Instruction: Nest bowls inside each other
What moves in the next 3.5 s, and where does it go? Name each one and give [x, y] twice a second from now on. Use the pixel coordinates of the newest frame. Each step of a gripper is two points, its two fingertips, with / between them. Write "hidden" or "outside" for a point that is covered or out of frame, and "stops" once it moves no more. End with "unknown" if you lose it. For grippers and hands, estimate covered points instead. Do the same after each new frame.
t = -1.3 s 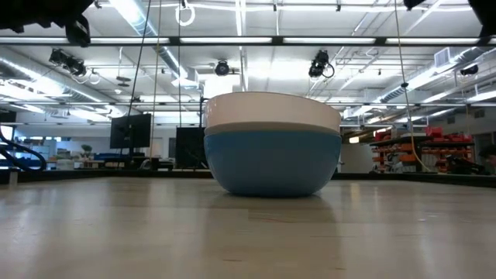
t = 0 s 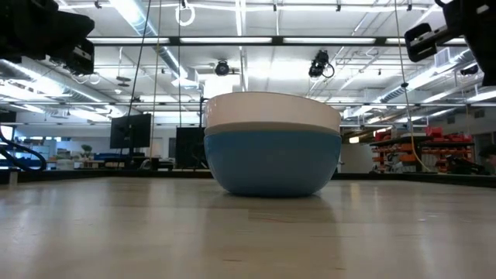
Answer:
left gripper: [94, 25]/[88, 71] [97, 35]/[90, 76] [101, 44]/[92, 79] [110, 50]/[95, 81] [115, 53]/[96, 82] stops
right gripper: [406, 34]/[412, 59] [405, 43]/[411, 69] [404, 50]/[409, 77] [400, 46]/[403, 73] [402, 36]/[401, 62] [416, 14]/[410, 41] [416, 30]/[414, 56] [407, 54]/[411, 80]

